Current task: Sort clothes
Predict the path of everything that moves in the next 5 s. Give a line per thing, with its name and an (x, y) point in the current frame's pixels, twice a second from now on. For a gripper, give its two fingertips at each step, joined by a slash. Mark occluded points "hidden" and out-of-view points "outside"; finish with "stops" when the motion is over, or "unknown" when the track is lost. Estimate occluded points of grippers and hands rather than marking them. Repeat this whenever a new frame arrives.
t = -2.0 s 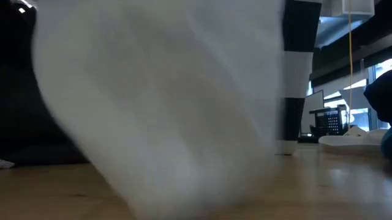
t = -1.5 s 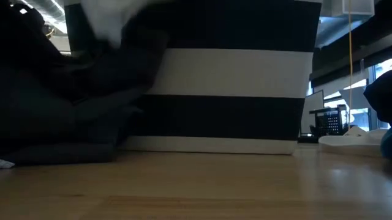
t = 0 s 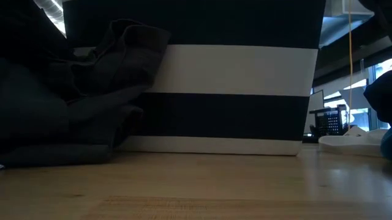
black garment: (383, 97) (383, 97) (383, 97) (383, 97) (383, 97) (383, 97) (383, 97) (383, 97) (383, 99) (381, 117) (380, 127)
left gripper: (85, 79)/(66, 92) (86, 79)/(67, 92) (87, 79)/(69, 92) (87, 79)/(69, 92) (87, 79)/(69, 92) (87, 79)/(69, 92) (87, 79)/(69, 92) (90, 79)/(71, 91) (94, 78)/(75, 90) stops

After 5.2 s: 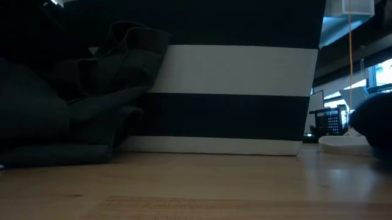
black garment: (379, 125) (337, 119) (336, 124) (334, 128) stops
white sock: (356, 143) hidden hidden hidden hidden hidden hidden hidden hidden (352, 57) (338, 22)
right gripper: outside (349, 52)/(364, 55) (329, 52)/(349, 60) (336, 28)/(350, 54) outside (358, 122)/(383, 122) (358, 134)/(380, 134) (364, 137)/(372, 137) (365, 106)/(374, 106) (363, 46)/(372, 47) (341, 1)/(349, 3)

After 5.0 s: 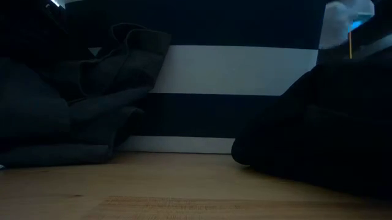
left gripper: (99, 77)/(81, 89) (99, 77)/(81, 89) (100, 77)/(82, 89) (101, 77)/(83, 89) (107, 76)/(89, 88) stops

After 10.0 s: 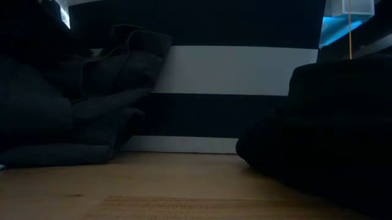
striped fabric bin: (198, 67) (198, 67) (197, 67) (196, 66) (196, 66) (228, 62) stops
dark grey trousers: (63, 105) (63, 105) (61, 108) (58, 111) (62, 117) (91, 116) (77, 119) (77, 115) stops
left gripper: (98, 77)/(80, 89) (83, 84)/(64, 95) (75, 95)/(57, 104) (68, 105)/(49, 113) (69, 117)/(50, 123) (110, 110)/(91, 116) (73, 92)/(52, 95) outside outside outside outside

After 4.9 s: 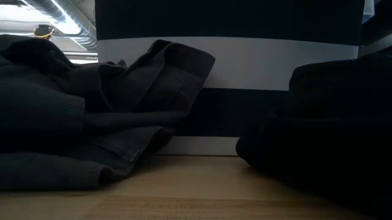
striped fabric bin: (228, 62) (228, 61) (228, 61) (228, 61) (228, 61) (228, 61) (228, 61) (228, 61) (224, 60) (220, 59) (219, 59)
dark grey trousers: (77, 115) (80, 115) (83, 111) (89, 110) stops
white sock: hidden hidden (6, 201) (40, 61) hidden hidden hidden hidden hidden hidden hidden

